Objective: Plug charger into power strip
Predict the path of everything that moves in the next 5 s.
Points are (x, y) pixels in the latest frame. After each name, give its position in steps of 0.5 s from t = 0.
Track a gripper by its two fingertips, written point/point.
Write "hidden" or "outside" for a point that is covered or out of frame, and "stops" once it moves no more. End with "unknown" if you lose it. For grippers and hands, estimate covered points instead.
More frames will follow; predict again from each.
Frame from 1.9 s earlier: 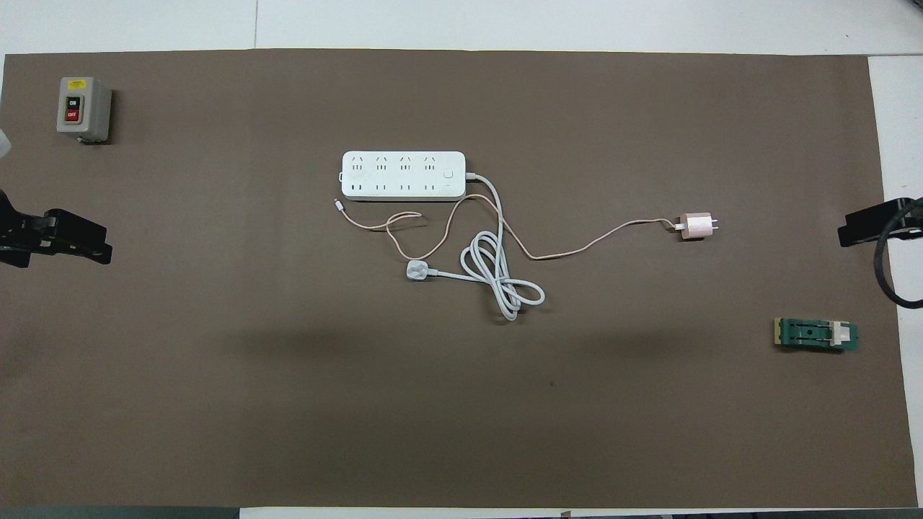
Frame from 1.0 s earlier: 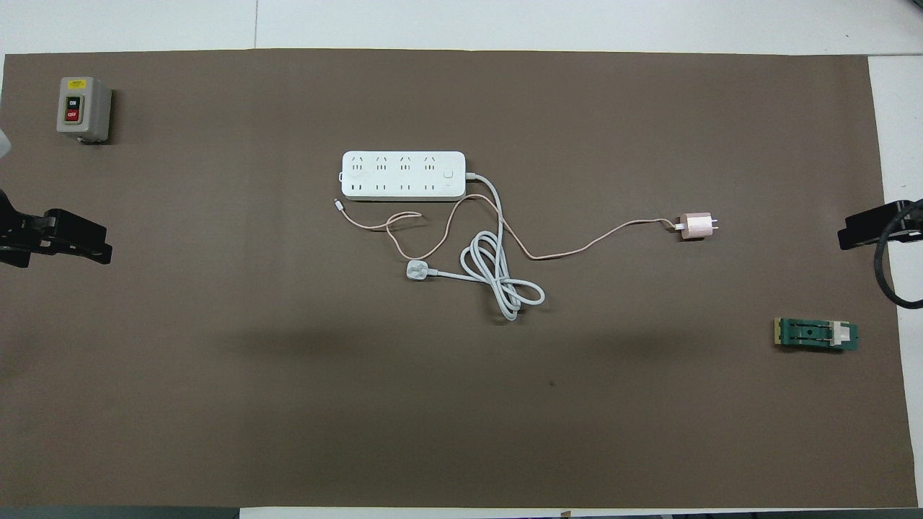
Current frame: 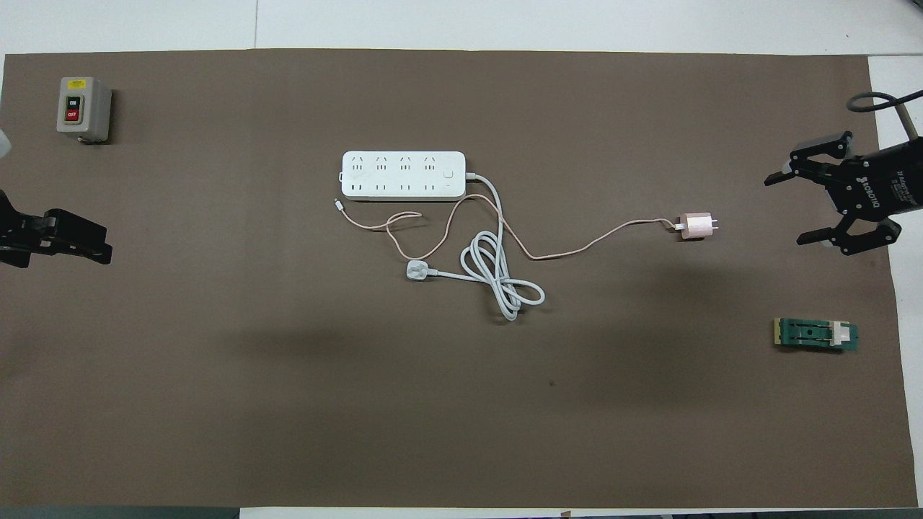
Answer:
pink charger: (697, 225) (697, 225) (697, 225) (697, 225) (697, 227) (688, 222) (674, 210) (574, 172) (441, 163) (370, 178) (350, 188)
robot's left gripper: (103, 255)/(25, 260) (103, 255)/(25, 260) (103, 255)/(25, 260) (103, 255)/(25, 260) (103, 255)/(25, 260) (103, 255)/(25, 260) (103, 255)/(25, 260) (119, 251)/(52, 258) (135, 220)/(112, 244) (220, 203)/(220, 224) (285, 197)/(292, 222)
robot's right gripper: (799, 236)/(768, 182) (748, 248)/(731, 195) (723, 256)/(708, 207) (713, 257)/(699, 210) (710, 254)/(697, 210) (699, 240)/(693, 217) (674, 217)/(668, 192) (580, 182)/(575, 153) (447, 180)/(446, 148) (371, 196)/(373, 165) (358, 206)/(359, 175)

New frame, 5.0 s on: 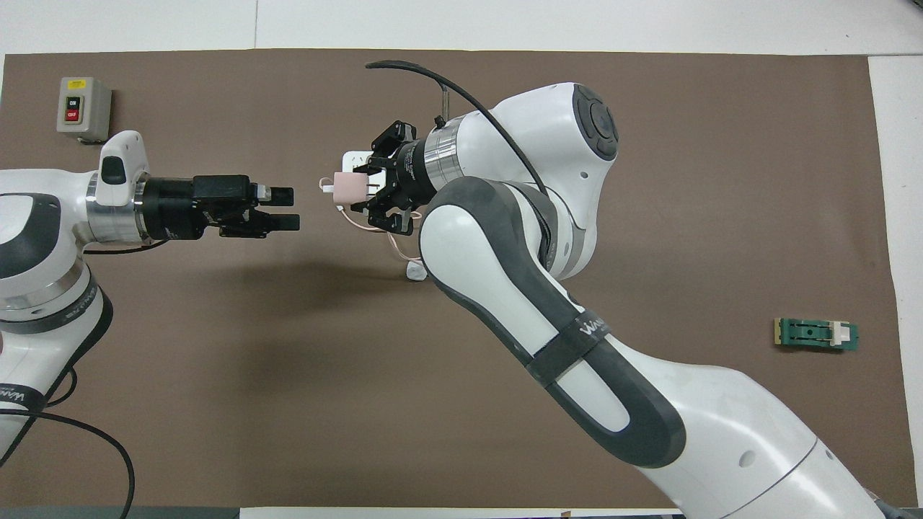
pink charger: (350, 187) (349, 189) (349, 189) (348, 189) (342, 189) (298, 187) (240, 185) (250, 182) (288, 163) (300, 128) (323, 138)
robot's left gripper: (279, 198)/(287, 224) (313, 189)/(314, 207) (336, 188)/(336, 206) (357, 192)/(356, 202) (359, 193)/(358, 200) (309, 192)/(309, 198) (257, 191)/(255, 194) (239, 201)/(229, 196) (292, 182)/(280, 167) (290, 137)/(284, 115) (311, 129)/(312, 108)
robot's right gripper: (358, 205)/(359, 175) (357, 207)/(359, 176) (357, 207)/(358, 176) (356, 208)/(358, 177) (355, 208)/(356, 177) (365, 220)/(369, 159) (439, 180)/(443, 117) (599, 162)/(583, 92) (740, 177)/(682, 133) (885, 201)/(803, 206) (909, 231)/(829, 236)

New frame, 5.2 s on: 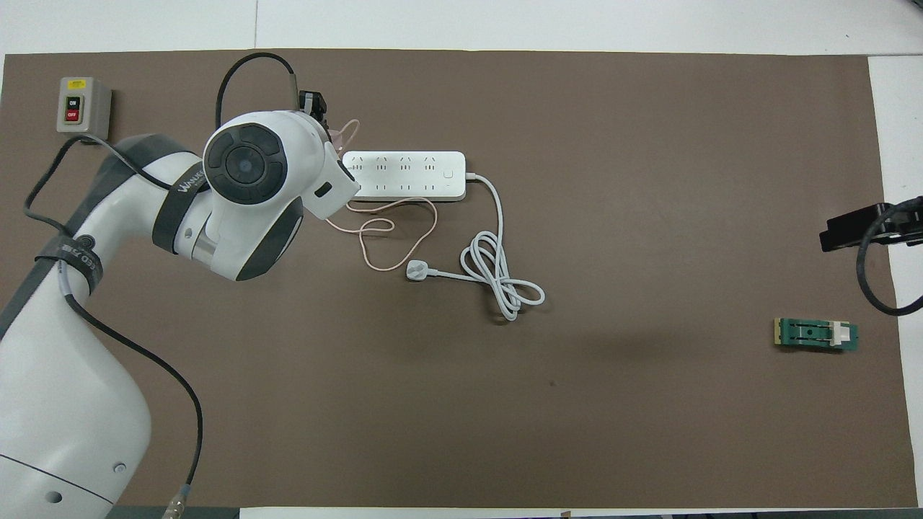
pink charger: (332, 146) hidden hidden (354, 176) (355, 177) (355, 178) (355, 179) hidden hidden hidden (350, 180)
robot's left gripper: (322, 148)/(322, 127) (361, 187)/(358, 168) (350, 193)/(347, 175) (350, 189)/(347, 170) (351, 187)/(349, 168) (351, 189)/(348, 171) stops
robot's right gripper: (908, 242)/(828, 247) (919, 253)/(834, 254) outside/(839, 243) (907, 236)/(821, 240) (901, 236)/(816, 239) stops

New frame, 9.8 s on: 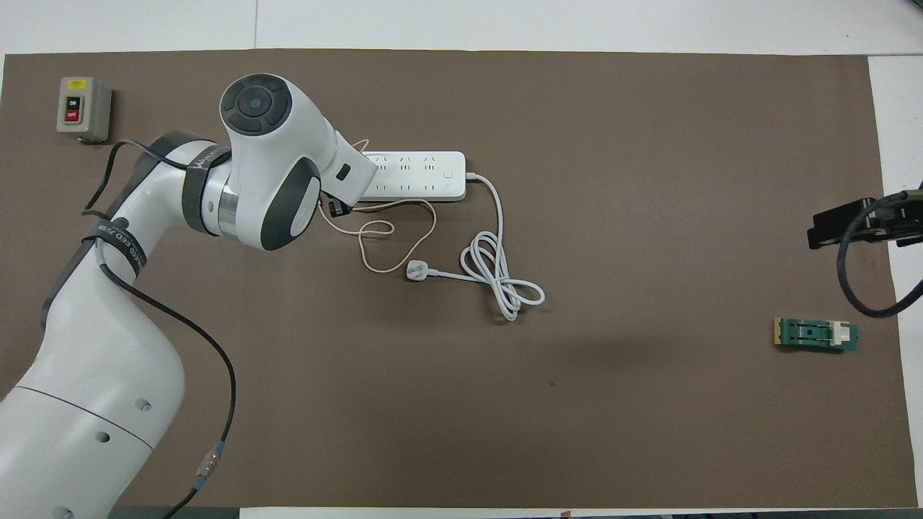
pink charger: hidden (371, 195) (364, 195) (358, 181) hidden hidden hidden hidden hidden hidden hidden
robot's left gripper: (350, 194)/(346, 177) (362, 202)/(358, 186) (361, 211)/(357, 195) (352, 197)/(348, 181) (349, 182)/(345, 165) (347, 185)/(344, 168) (349, 187)/(346, 171) stops

